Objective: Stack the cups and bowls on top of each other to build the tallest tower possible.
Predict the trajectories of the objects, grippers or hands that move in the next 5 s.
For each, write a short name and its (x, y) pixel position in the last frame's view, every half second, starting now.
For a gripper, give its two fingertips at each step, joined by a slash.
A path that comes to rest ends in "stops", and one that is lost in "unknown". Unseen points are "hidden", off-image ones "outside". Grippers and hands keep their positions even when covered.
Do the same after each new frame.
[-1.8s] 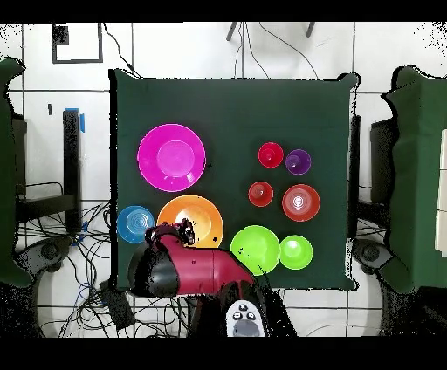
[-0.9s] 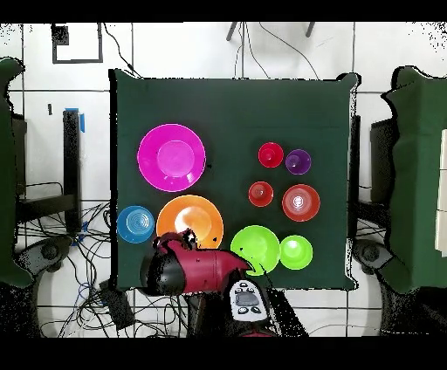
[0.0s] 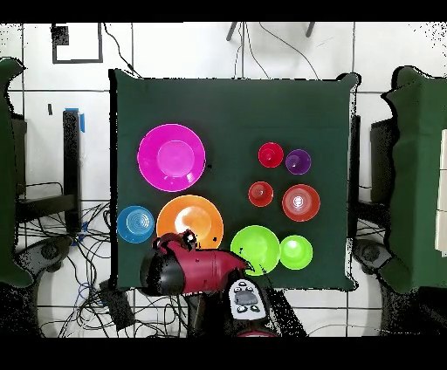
gripper: (173, 234)/(186, 231) (172, 234)/(186, 231) (171, 235)/(184, 232) (164, 238)/(178, 234) (163, 238)/(176, 234) (163, 236)/(177, 233) (170, 230)/(184, 227) (173, 226)/(186, 224) (172, 224)/(186, 222) (176, 223)/(190, 220) (196, 218)/(210, 217)

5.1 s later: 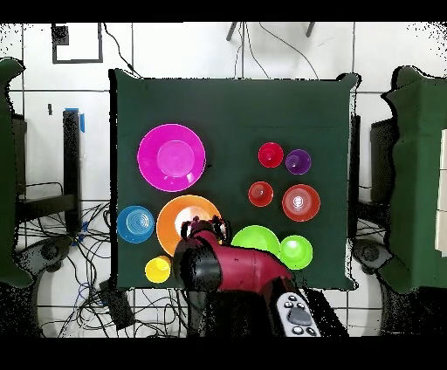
gripper: (200, 217)/(214, 217) (220, 215)/(235, 215) (240, 216)/(254, 217) (245, 222)/(259, 224) (244, 229)/(257, 233) (238, 237)/(250, 242) (225, 243)/(238, 247) (223, 246)/(236, 249) (222, 247)/(235, 251) (221, 251)/(234, 255) (223, 255)/(236, 258)

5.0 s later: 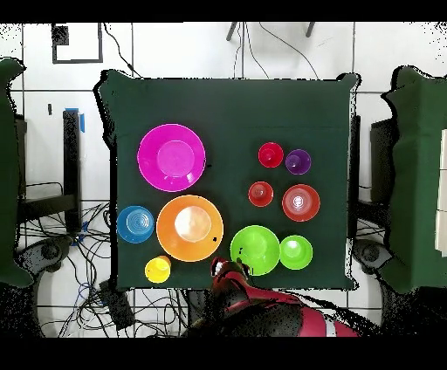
large green bowl: (256, 250) (256, 250) (256, 250) (256, 250) (256, 250) (257, 251) (258, 251) (258, 251) (263, 251) (265, 247) (264, 242)
gripper: (223, 255)/(236, 258) (226, 255)/(238, 258) (226, 254)/(238, 257) (227, 253)/(239, 255) (227, 253)/(238, 255) (233, 251)/(235, 252) (233, 250)/(236, 251) (233, 250)/(236, 251) (237, 248)/(238, 248) (243, 240)/(243, 240) (241, 237)/(241, 237)

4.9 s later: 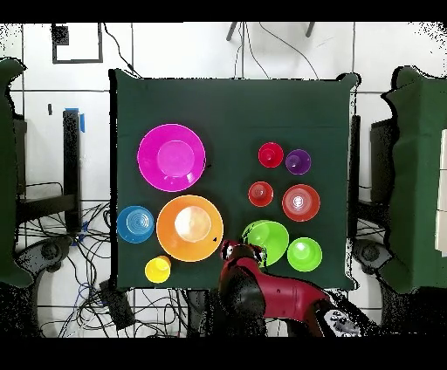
large green bowl: (265, 243) (262, 240) (257, 235) (246, 230) (236, 221) (233, 208) (234, 198) (235, 186) (233, 171) (225, 164) (221, 160)
gripper: (242, 236)/(242, 236) (238, 235)/(238, 235) (233, 227)/(233, 227) (219, 222)/(219, 222) (209, 218)/(209, 218) (206, 202)/(206, 202) (207, 193)/(207, 193) (208, 183)/(208, 183) (204, 167)/(204, 167) (196, 162)/(196, 162) (194, 161)/(194, 161)

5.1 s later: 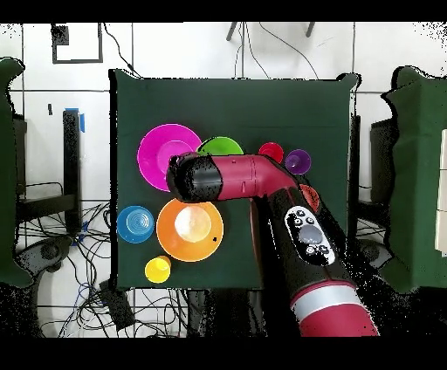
large green bowl: (221, 159) (221, 155) (221, 149) (222, 145) (223, 143) (226, 141) (241, 141) (256, 142) (253, 144) (247, 151) (242, 153)
gripper: (194, 161)/(194, 161) (195, 158)/(195, 158) (196, 150)/(196, 150) (197, 148)/(197, 148) (198, 144)/(198, 144) (199, 143)/(199, 143) (216, 142)/(216, 142) (230, 140)/(230, 140) (228, 144)/(228, 144) (221, 152)/(221, 152) (217, 153)/(217, 153)

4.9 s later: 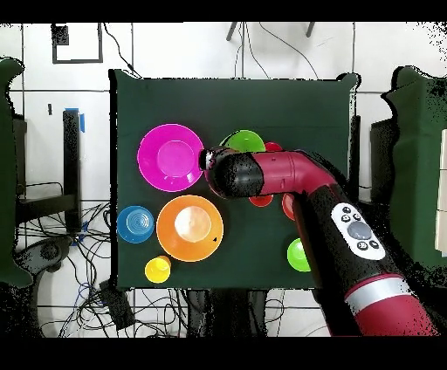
large green bowl: (243, 153) (237, 153) (232, 156) (232, 157) (232, 156) (231, 155) (229, 153) (226, 149) stops
gripper: (218, 154)/(218, 154) (212, 154)/(212, 154) (207, 158)/(207, 158) (208, 158)/(208, 158) (209, 156)/(209, 156) (209, 155)/(209, 155) (205, 154)/(205, 154) (196, 153)/(209, 152) stops

